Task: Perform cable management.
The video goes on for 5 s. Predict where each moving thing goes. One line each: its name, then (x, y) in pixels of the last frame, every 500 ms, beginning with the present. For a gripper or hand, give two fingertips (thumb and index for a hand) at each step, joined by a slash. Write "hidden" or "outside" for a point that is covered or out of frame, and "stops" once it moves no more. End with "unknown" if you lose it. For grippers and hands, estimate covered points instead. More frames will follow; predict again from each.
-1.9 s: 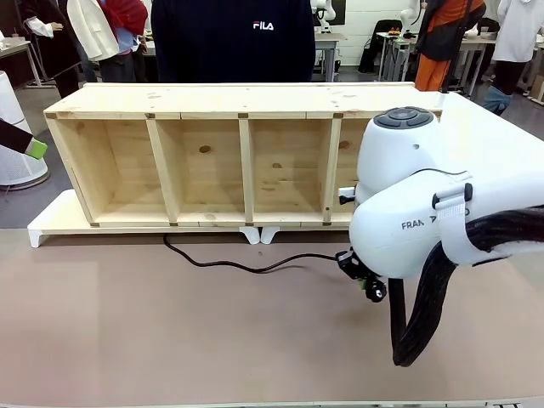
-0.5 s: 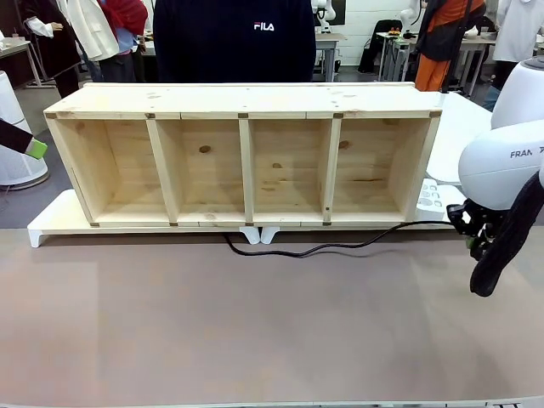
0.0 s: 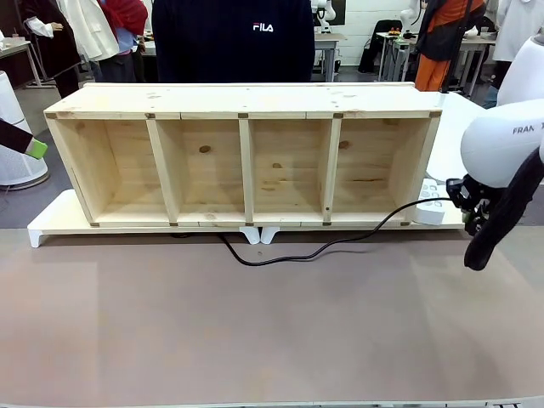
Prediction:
black power cable with plug: (330, 245) (318, 272) (331, 278) (342, 273) (340, 288) (342, 292) stops
robot's right gripper: (475, 220)/(467, 219) (477, 198)/(469, 197) (472, 175)/(464, 174) (468, 159)/(460, 159) (458, 163)/(450, 162) stops

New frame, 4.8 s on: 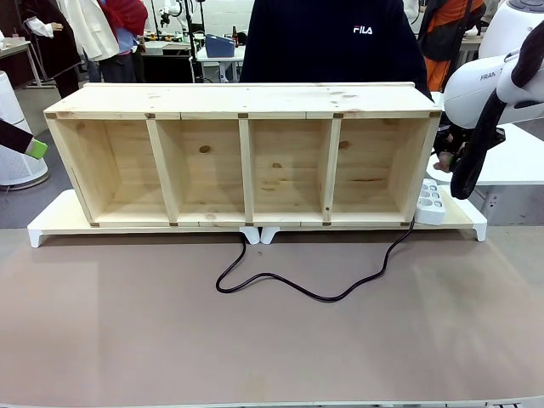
human hand: (434, 167)/(446, 171) (433, 165)/(444, 169) (432, 163)/(442, 167) (430, 161)/(440, 165) (430, 160)/(440, 163) (431, 159)/(441, 160) (433, 157)/(442, 159) (435, 155)/(444, 158) (437, 151)/(447, 153) (433, 155)/(443, 158) (438, 154)/(448, 157)
robot's right gripper: (458, 163)/(451, 162) (458, 163)/(451, 162) (462, 163)/(449, 162) (471, 163)/(448, 161) (482, 160)/(442, 157) stops

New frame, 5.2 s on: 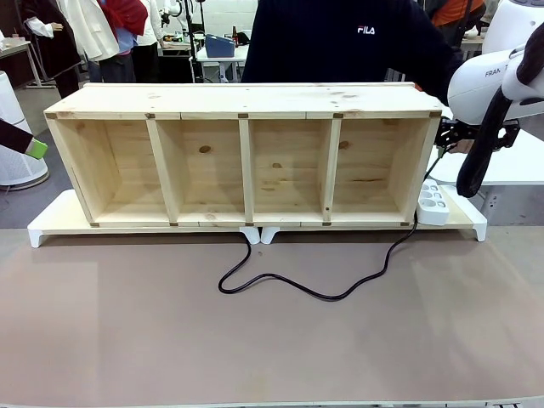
black power cable with plug: (352, 289) (359, 314) (381, 306) (406, 318) (407, 328) (407, 333) (401, 339) (402, 341) (405, 342) (406, 341) (406, 337)
human hand: (445, 150)/(454, 152) (428, 168)/(441, 163) (437, 161)/(450, 168) (444, 164)/(455, 168) (435, 182)/(446, 181) (428, 188)/(441, 189) (426, 184)/(438, 189) (429, 185)/(435, 186) (433, 186)/(432, 183) (435, 185)/(433, 182) (434, 181)/(441, 186)

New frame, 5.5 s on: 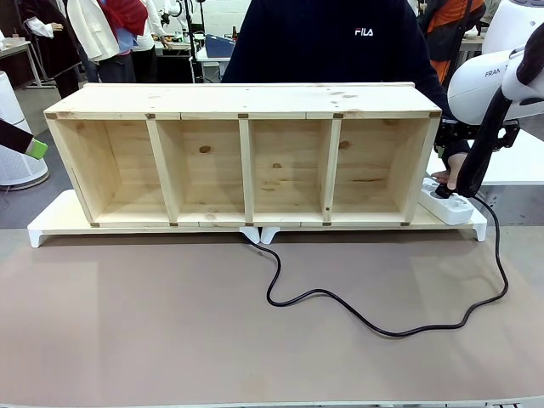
black power cable with plug: (406, 333) (406, 333) (406, 332) (405, 331) (407, 330) (408, 333) (408, 333) (408, 328) (409, 324) stops
human hand: (433, 176)/(449, 189) (432, 178)/(447, 188) (432, 180)/(447, 188) (432, 179)/(448, 187) (438, 176)/(450, 187) (446, 183)/(453, 194) (448, 187)/(455, 187) (446, 188)/(453, 190) (445, 190)/(452, 192) (446, 192)/(453, 194) (441, 188)/(451, 191)

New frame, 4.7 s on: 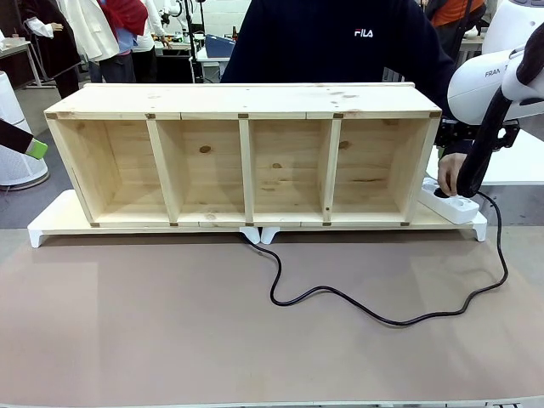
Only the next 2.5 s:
human hand: (446, 193)/(454, 195) (438, 184)/(450, 189) (440, 184)/(450, 185) outside outside outside

